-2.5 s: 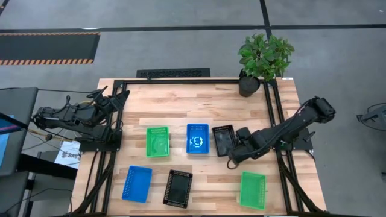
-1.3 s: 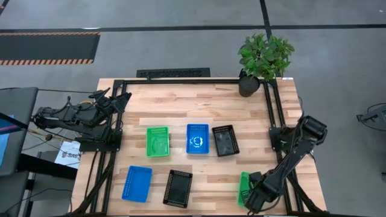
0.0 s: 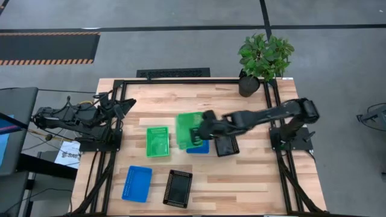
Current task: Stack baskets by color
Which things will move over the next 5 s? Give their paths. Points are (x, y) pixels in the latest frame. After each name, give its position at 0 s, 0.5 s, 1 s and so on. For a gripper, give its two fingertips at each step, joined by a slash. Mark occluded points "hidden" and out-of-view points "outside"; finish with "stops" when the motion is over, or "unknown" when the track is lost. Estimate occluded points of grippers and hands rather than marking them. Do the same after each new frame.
green plastic basket: (190, 130) (167, 134) (153, 139) (157, 141) stops
robot's right gripper: (196, 134)/(196, 134) (168, 134)/(168, 134) (161, 140)/(161, 140) (165, 143)/(166, 142) (164, 143)/(169, 142) (166, 140)/(171, 138) (179, 164)/(185, 161) (191, 181)/(200, 180) (190, 179)/(198, 179) stops

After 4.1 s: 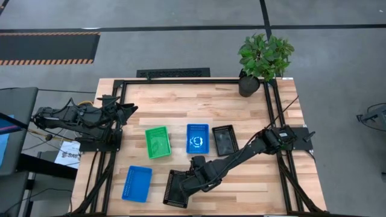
black plastic basket: (178, 189) (178, 189) (178, 189) (178, 189) (178, 189) (178, 189) (178, 190) (180, 193) (182, 190) (192, 181) (204, 165)
robot's right gripper: (189, 178)/(197, 178) (189, 177)/(197, 177) (188, 178)/(196, 177) (190, 179)/(197, 178) (187, 181)/(195, 181) (187, 182)/(194, 182) (186, 183)/(192, 182) (190, 185)/(190, 185) (190, 180)/(190, 180) (195, 172)/(195, 172) (207, 159)/(207, 159)

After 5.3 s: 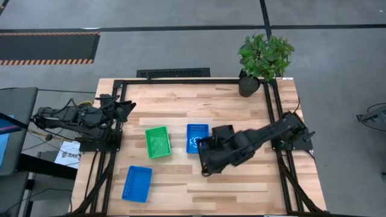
black plastic basket: (210, 155) (226, 141) (226, 141) (226, 142) (226, 142) (227, 142) (228, 142) (234, 139) stops
black plastic basket: (226, 140) (226, 140) (226, 140) (226, 140) (226, 140) (227, 141) (228, 142) (234, 139) stops
robot's left gripper: (132, 102)/(136, 104) (132, 102)/(136, 104) (131, 100)/(134, 101) (132, 102)/(135, 103) (134, 107)/(137, 109) (134, 107)/(137, 109) (135, 111)/(138, 113) (131, 124)/(134, 127) stops
robot's right gripper: (215, 146)/(215, 146) (231, 132)/(231, 132) (230, 132)/(230, 132) (231, 131)/(234, 131) (229, 134)/(233, 133) (229, 132)/(229, 132) (227, 136)/(229, 135) (234, 132)/(239, 131) (230, 130)/(237, 128) (236, 128)/(243, 126) (239, 126)/(246, 124)

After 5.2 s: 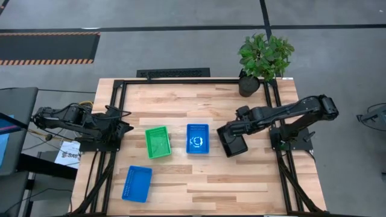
robot's left gripper: (130, 125)/(133, 128) (130, 125)/(133, 128) (130, 125)/(133, 128) (130, 124)/(133, 127) (130, 124)/(133, 127) (130, 123)/(133, 126) (130, 126)/(133, 130) (135, 136)/(136, 140) (129, 153)/(133, 156) (120, 162)/(125, 165) (121, 167)/(128, 171)
robot's right gripper: (239, 127)/(247, 124) (237, 133)/(244, 129) (241, 131)/(242, 131) (235, 130)/(235, 130) (236, 137)/(237, 137) (237, 137)/(243, 135) (236, 133)/(242, 132) (235, 136)/(241, 134) stops

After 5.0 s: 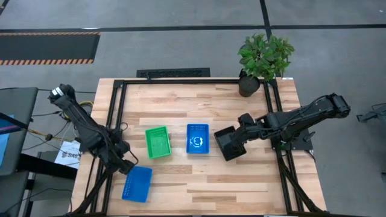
blue plastic basket: (137, 184) (143, 185) (148, 187) (160, 180) (171, 165) (178, 146) (179, 124) (180, 116) (181, 108) (183, 99) (186, 101)
robot's left gripper: (121, 167)/(128, 171) (128, 176)/(136, 179) (141, 186)/(141, 186) (157, 182)/(157, 182) (166, 163)/(166, 163) (171, 143)/(171, 143) (173, 120)/(173, 120) (169, 103)/(169, 103) (175, 98)/(175, 98) (176, 94)/(176, 94) (180, 95)/(180, 95)
robot's right gripper: (234, 137)/(240, 134) (230, 138)/(236, 135) (224, 139)/(229, 136) (228, 153)/(232, 150) (223, 154)/(226, 151) (213, 142)/(217, 137) (208, 123)/(213, 119) (206, 111)/(211, 108) (195, 109)/(201, 104) (193, 106)/(200, 101) (194, 101)/(201, 97)

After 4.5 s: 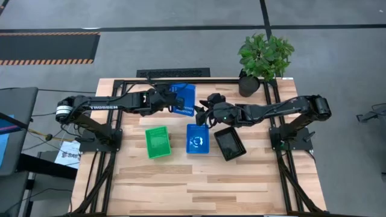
blue plastic basket: (183, 99) (186, 101) (189, 102) (192, 109) (196, 122) (198, 137) (197, 141) stops
robot's left gripper: (176, 94)/(176, 94) (180, 95)/(180, 95) (181, 99)/(181, 99) (181, 104)/(187, 110) (173, 108)/(176, 114) (159, 99)/(163, 105) (159, 101)/(164, 107) (160, 101)/(164, 106) (159, 101)/(164, 106) (157, 100)/(161, 106) (144, 86)/(147, 91)
robot's right gripper: (193, 106)/(200, 101) (194, 101)/(201, 97) (196, 101)/(196, 101) (199, 103)/(199, 102) (202, 119)/(202, 119) (206, 135)/(207, 135) (204, 139)/(204, 139) (205, 140)/(206, 140) (205, 140)/(210, 140) (208, 130)/(213, 130) (225, 103)/(227, 102)

